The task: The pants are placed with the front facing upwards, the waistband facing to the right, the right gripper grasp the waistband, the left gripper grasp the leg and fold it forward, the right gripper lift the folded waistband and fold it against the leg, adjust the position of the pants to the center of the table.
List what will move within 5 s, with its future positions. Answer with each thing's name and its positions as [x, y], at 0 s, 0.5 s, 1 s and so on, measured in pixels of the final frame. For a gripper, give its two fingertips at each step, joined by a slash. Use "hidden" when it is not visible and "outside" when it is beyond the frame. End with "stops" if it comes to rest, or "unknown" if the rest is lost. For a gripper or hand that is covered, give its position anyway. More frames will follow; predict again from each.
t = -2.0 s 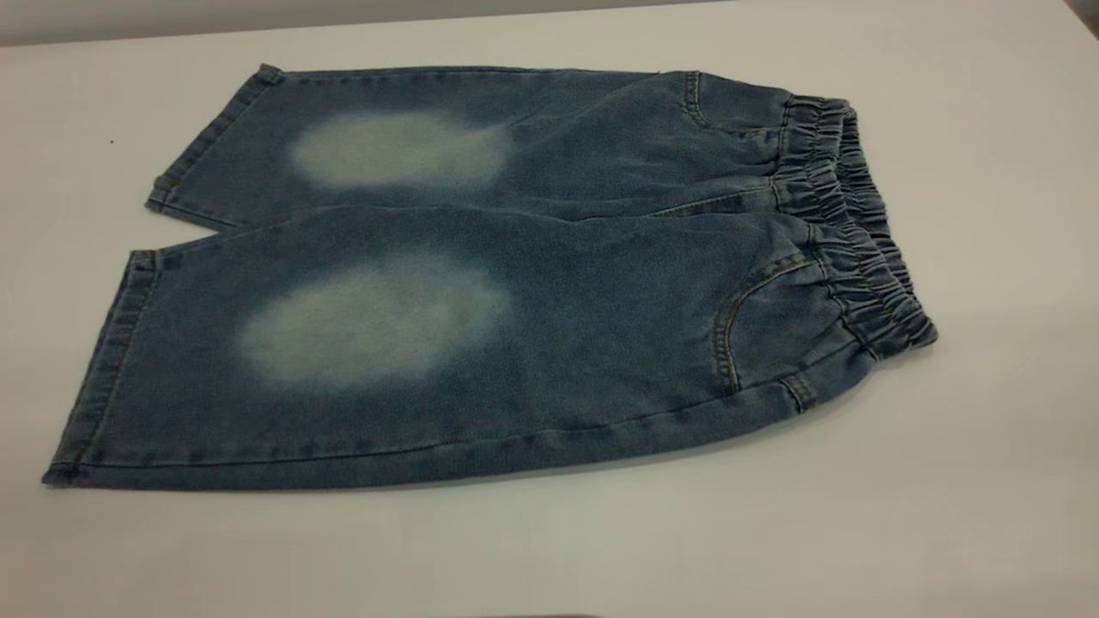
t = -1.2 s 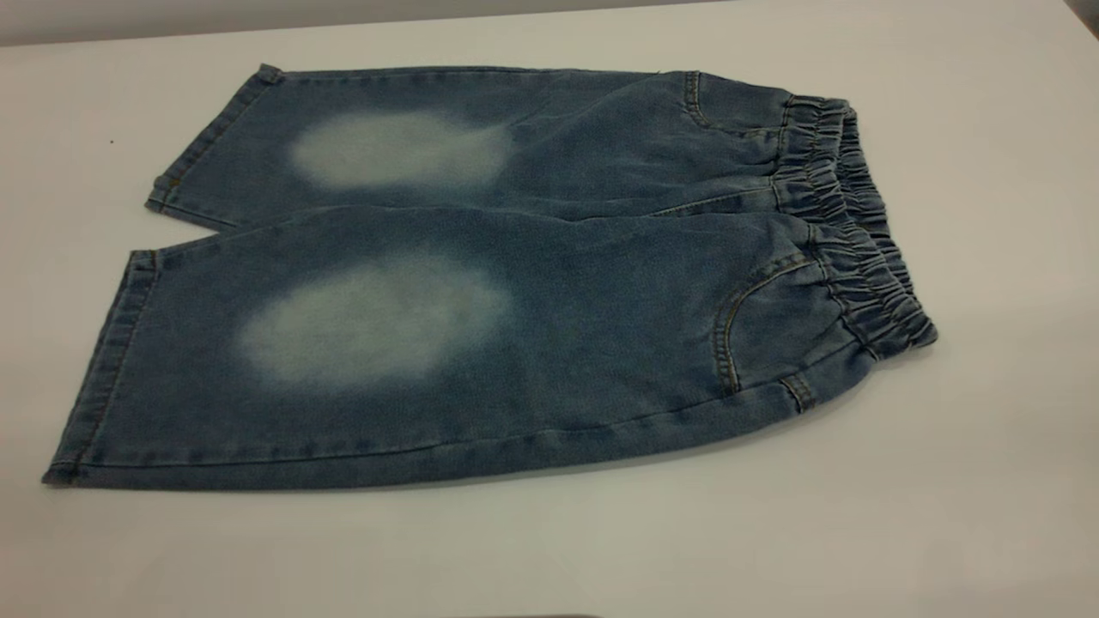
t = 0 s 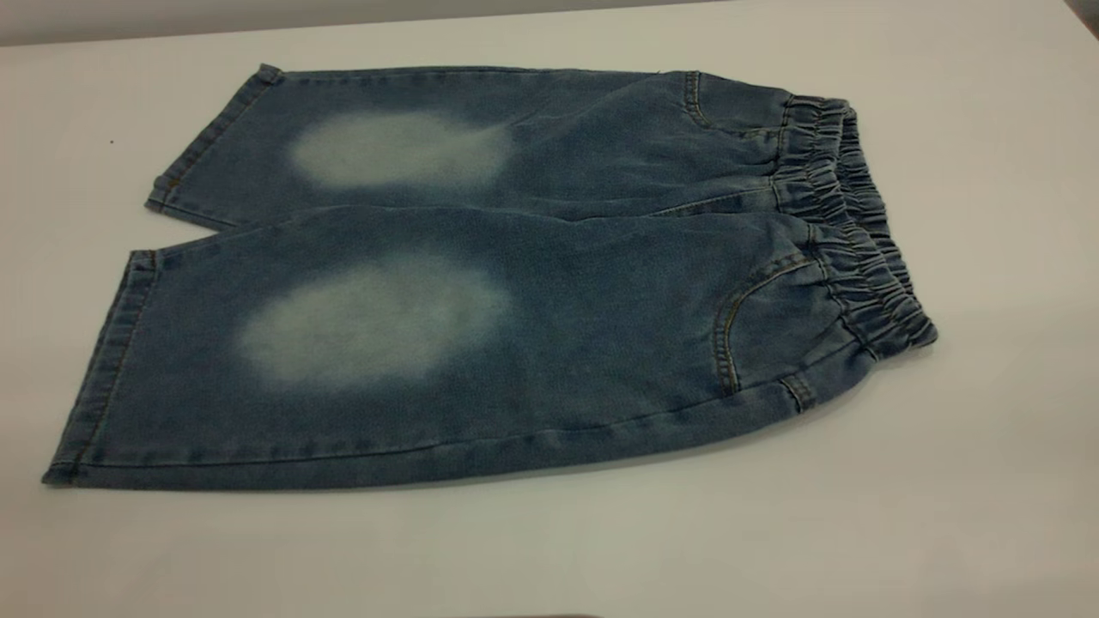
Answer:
left gripper: outside outside outside [36, 215]/[4, 237] [86, 219]/[14, 236] [134, 223]/[24, 235] [134, 222]/[26, 233] [134, 222]/[27, 230] [124, 232]/[21, 235] [99, 422]/[42, 410] [116, 468]/[64, 453]
right gripper: outside outside outside [909, 213]/[1015, 285] [874, 268]/[973, 336] [841, 321]/[932, 384] [832, 309]/[916, 365] [825, 298]/[901, 346] [855, 318]/[881, 333] stops

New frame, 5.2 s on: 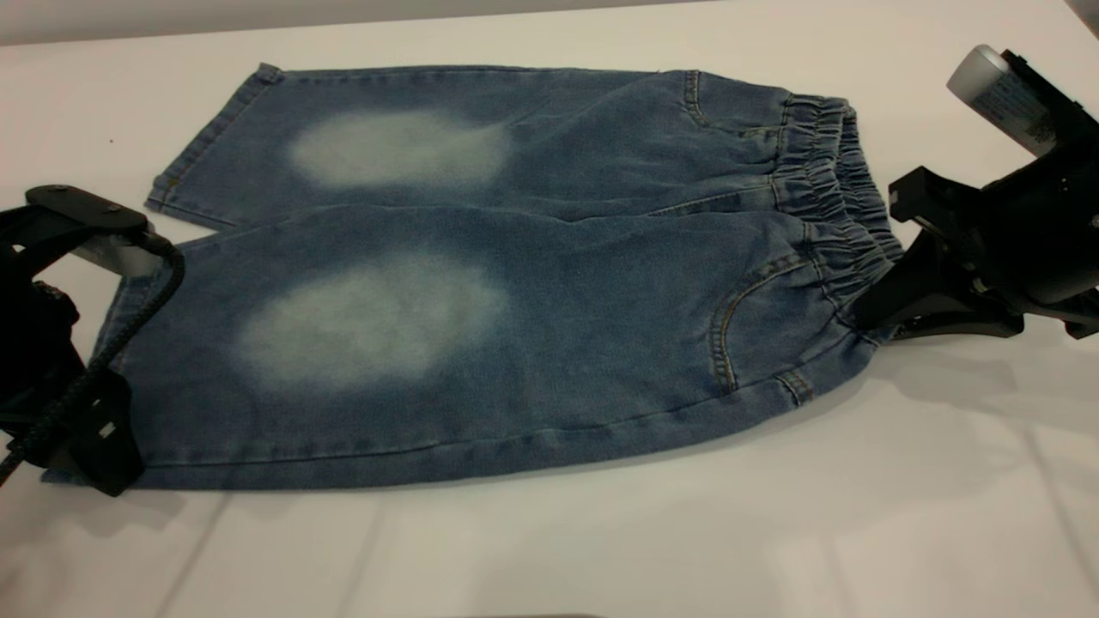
blue denim pants: [489, 275] [489, 267] [516, 271] [532, 255] [525, 216] [555, 202] [579, 196] [585, 193] stops
left gripper: [124, 486]/[72, 470] [101, 432]/[81, 429] [44, 315]/[32, 320] [49, 197]/[39, 207] [116, 104]/[103, 117] [211, 74]/[195, 86] [285, 69]/[260, 77] [320, 84]/[273, 86] [356, 95]/[292, 92] [394, 99]/[331, 89] [429, 102]/[366, 88]
right gripper: [855, 318]/[881, 333] [859, 298]/[887, 313] [894, 313]/[925, 331] [893, 277]/[923, 296] [853, 182]/[879, 201] [870, 136]/[888, 155] [884, 103]/[899, 136] [877, 72]/[898, 143] [873, 81]/[911, 181] [880, 186]/[960, 287] [884, 168]/[956, 276]

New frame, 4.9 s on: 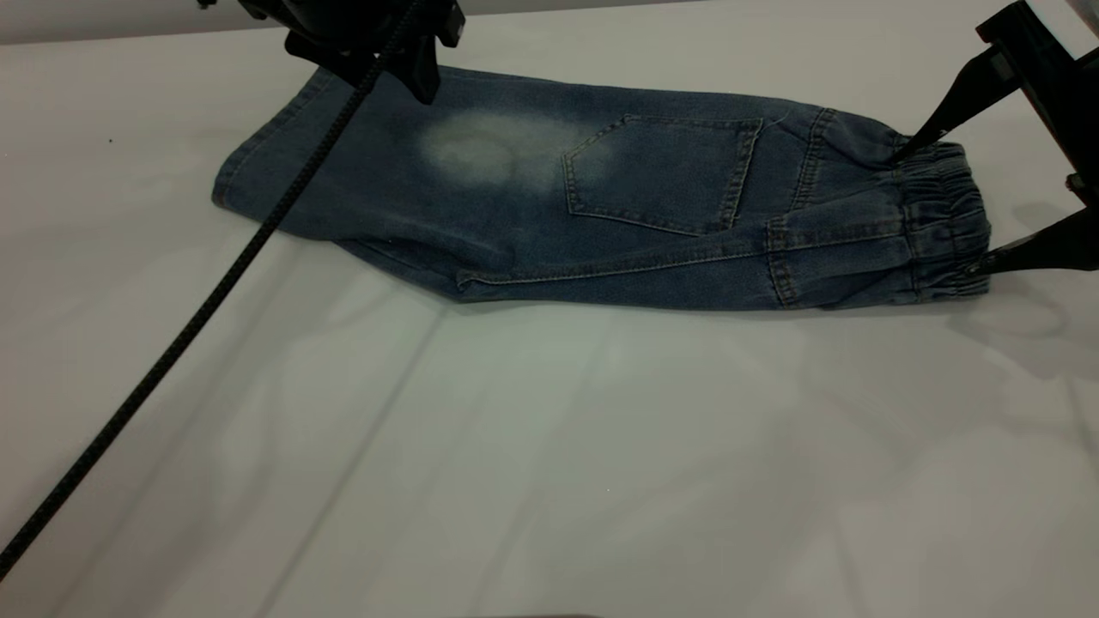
blue denim pants: [589, 191] [590, 190] [603, 183] [596, 175] [627, 179] [648, 184] [622, 194] [585, 206] [567, 221] stops
left gripper: [428, 101]/[364, 88] [435, 103]/[373, 88] [455, 106]/[393, 91] [560, 210]/[518, 190] [594, 172]/[542, 144] [618, 137]/[558, 103] outside outside outside outside [479, 173]/[439, 151]
right gripper: [891, 161]/[967, 270] [866, 188]/[924, 294] [912, 200]/[938, 268] [922, 158]/[948, 174] outside outside outside [512, 33]/[554, 37] [483, 79]/[586, 87] [710, 35]/[808, 54] [777, 0]/[870, 11]

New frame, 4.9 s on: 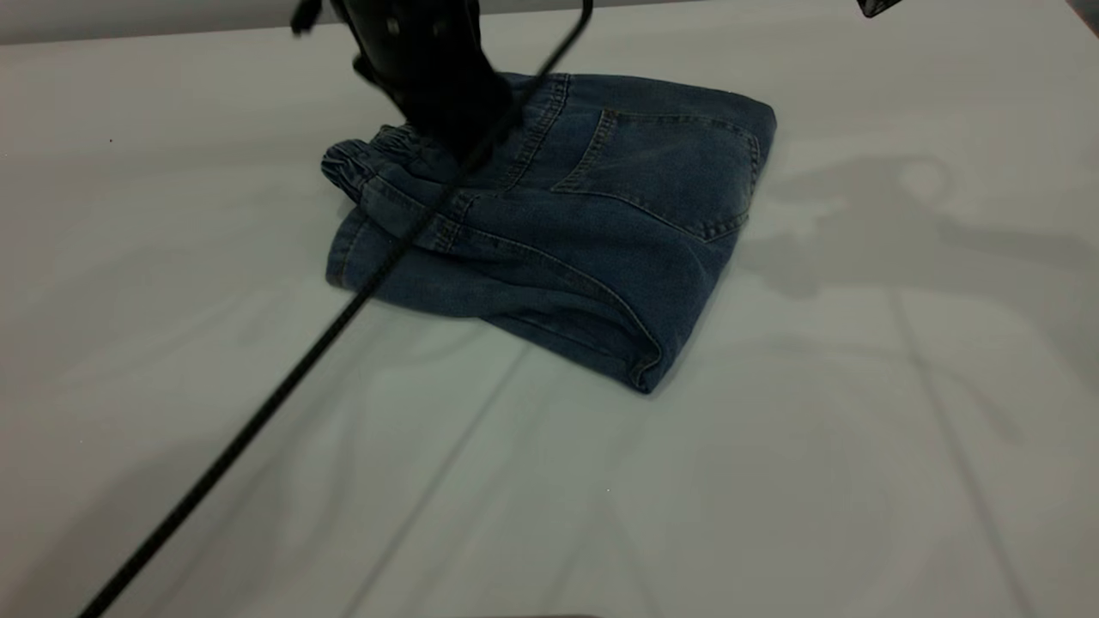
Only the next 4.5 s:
blue denim pants: [567, 221] [556, 239] [545, 256] stops
left gripper: [479, 166]/[441, 144] [481, 192]/[431, 171] [482, 217]/[421, 199] outside outside outside outside outside outside outside

